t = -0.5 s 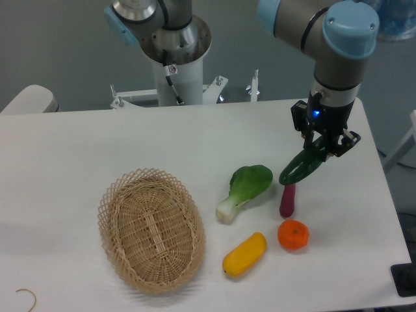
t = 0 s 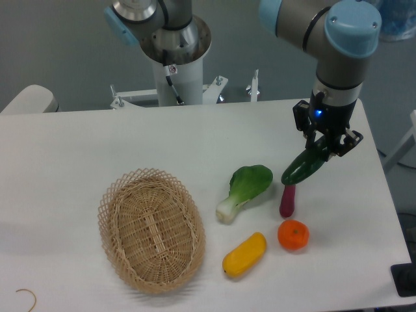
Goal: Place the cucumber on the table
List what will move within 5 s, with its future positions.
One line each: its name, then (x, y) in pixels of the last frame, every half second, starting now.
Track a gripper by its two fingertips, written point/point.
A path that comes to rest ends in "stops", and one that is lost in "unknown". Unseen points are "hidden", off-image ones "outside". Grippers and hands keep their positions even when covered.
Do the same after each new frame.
dark green cucumber: (305, 164) (312, 177) (319, 189) (338, 207) (352, 205) (349, 194) (335, 189) (327, 186) (322, 183) stops
gripper: (324, 156)/(314, 150) (324, 158)/(314, 151) (332, 173)/(322, 167) (354, 202)/(345, 195) (367, 199)/(358, 193) (365, 189)/(357, 183) (349, 186)/(342, 179) (341, 183)/(334, 176) (337, 182)/(326, 171) (355, 187)/(329, 165) (381, 190)/(348, 167)

